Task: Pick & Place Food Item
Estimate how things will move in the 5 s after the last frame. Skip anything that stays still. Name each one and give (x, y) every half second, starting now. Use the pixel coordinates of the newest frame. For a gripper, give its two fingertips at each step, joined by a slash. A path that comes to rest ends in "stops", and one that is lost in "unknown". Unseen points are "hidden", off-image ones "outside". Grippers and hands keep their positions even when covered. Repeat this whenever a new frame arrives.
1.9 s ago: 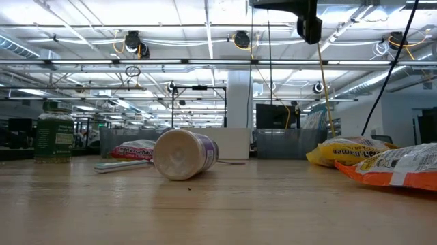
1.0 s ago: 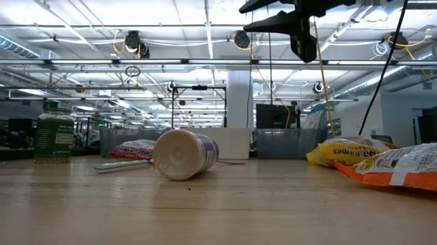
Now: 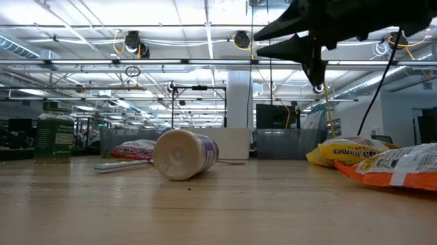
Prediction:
small brown spice jar: hidden hidden (0, 145) (0, 146) (0, 147) (0, 146) hidden hidden (0, 145) (3, 140) (19, 113)
robot's left gripper: outside outside outside outside (22, 177)/outside outside outside outside outside outside outside
robot's right gripper: (254, 42)/(257, 55) (258, 52)/(261, 63) (258, 52)/(261, 63) (258, 53)/(261, 64) (258, 55)/(261, 66) stops

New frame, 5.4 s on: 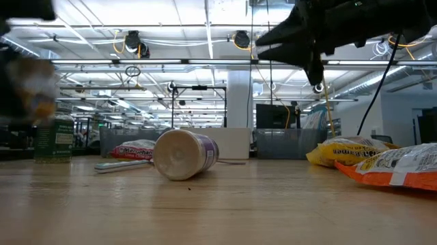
small brown spice jar: (31, 91) (152, 16) (197, 7) (216, 5) (224, 4) (228, 3) (228, 3) (227, 3) (227, 4) (229, 6) (239, 7)
robot's left gripper: (37, 118)/(29, 114) (155, 37)/(158, 14) (195, 22)/(203, 3) (216, 16)/outside (219, 18)/outside (225, 14)/outside (226, 14)/outside (226, 14)/outside (226, 16)/outside (226, 16)/outside (218, 25)/outside
robot's right gripper: (255, 44)/(257, 55) outside outside outside/(217, 6) outside/(217, 8) outside/(217, 8) outside/(217, 2) outside/(217, 3) outside/(217, 4) outside/(217, 5) outside/(227, 8)

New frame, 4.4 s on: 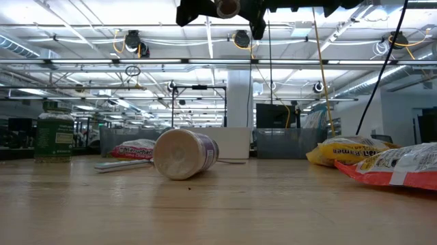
small brown spice jar: (227, 5) (237, 7) (247, 15) (251, 47) (236, 74) (233, 89) (221, 91) (219, 95) (222, 100) (221, 106) (212, 113)
robot's left gripper: (226, 15)/outside (222, 21)/outside (210, 22)/outside (204, 29)/(209, 12) (200, 42)/(199, 24) (196, 53)/(195, 36) (196, 59)/(197, 43) (192, 67)/(196, 52) stops
robot's right gripper: outside/(217, 4) outside/(225, 9) outside/(242, 12) (242, 39)/(246, 49) (226, 66)/(233, 74) (225, 76)/(232, 83) (214, 84)/(220, 90) (210, 68)/(215, 75) (213, 81)/(219, 86) (212, 97)/(218, 101) (197, 104)/(203, 109)

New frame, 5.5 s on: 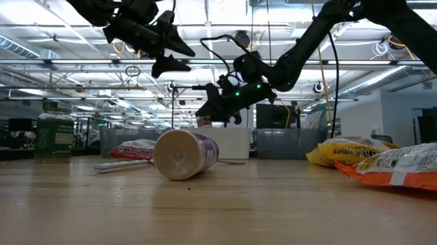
small brown spice jar: (203, 120) (206, 128) (212, 124) (218, 96) (220, 71) (219, 68) (219, 66) (219, 64) (217, 62) stops
robot's left gripper: (191, 69)/(195, 55) (191, 70)/(195, 56) (191, 70)/(194, 57) (183, 91)/(190, 76) (208, 87)/(211, 68) (209, 82)/(211, 56) (211, 81)/(213, 52) (214, 75)/(214, 46) (219, 71)/(219, 41) (219, 71)/(219, 42) (221, 69)/(221, 38)
robot's right gripper: (197, 114)/(203, 119) (199, 122)/(206, 125) (205, 124)/(212, 126) (214, 83)/(220, 87) (212, 59)/(217, 67) (214, 60)/(219, 67) (212, 54)/(217, 61) (211, 52)/(216, 59) stops

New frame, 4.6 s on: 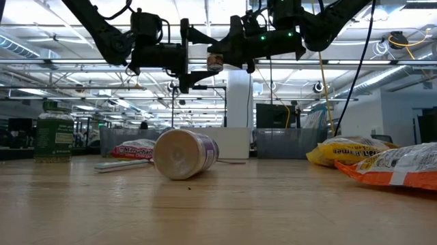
robot's left gripper: (219, 71)/(219, 41) (221, 69)/(221, 39) (221, 71)/(221, 41) (220, 71)/(221, 42) (221, 68)/(221, 46) (220, 69)/(221, 45) (220, 68)/(220, 48) (220, 69)/(220, 48) (218, 69)/(218, 47) (220, 72)/(224, 51) (218, 65)/(225, 45)
robot's right gripper: (209, 50)/(214, 57) (210, 51)/(215, 58) (209, 51)/(214, 57) (209, 51)/(214, 57) (209, 50)/(214, 57) (208, 51)/(213, 58) (208, 51)/(213, 58) (208, 51)/(212, 57) (206, 52)/(212, 60) (210, 48)/(215, 52) (213, 42)/(217, 46)

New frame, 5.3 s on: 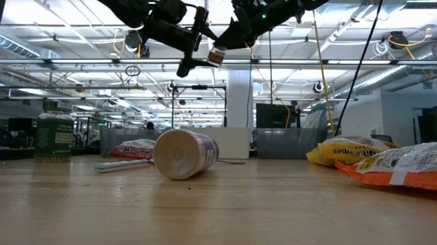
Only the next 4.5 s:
small brown spice jar: (217, 54) (220, 54) (221, 54) (221, 56) (222, 59) (225, 71) (227, 83) hidden hidden hidden
robot's left gripper: (219, 65)/(226, 46) (222, 63)/(229, 42) (222, 63)/(229, 42) (222, 64)/(228, 44) (221, 63)/(228, 34) (202, 51)/(205, 27) (195, 29)/(195, 5) (198, 25)/(197, 1) stops
robot's right gripper: (213, 43)/(217, 48) (211, 47)/(214, 52) (212, 50)/(215, 54) (213, 52)/(215, 55) (213, 53)/(216, 56) (230, 57)/(233, 60) (221, 74)/(225, 79) (214, 107)/(219, 111) (221, 124)/(226, 127) (224, 139)/(229, 140)

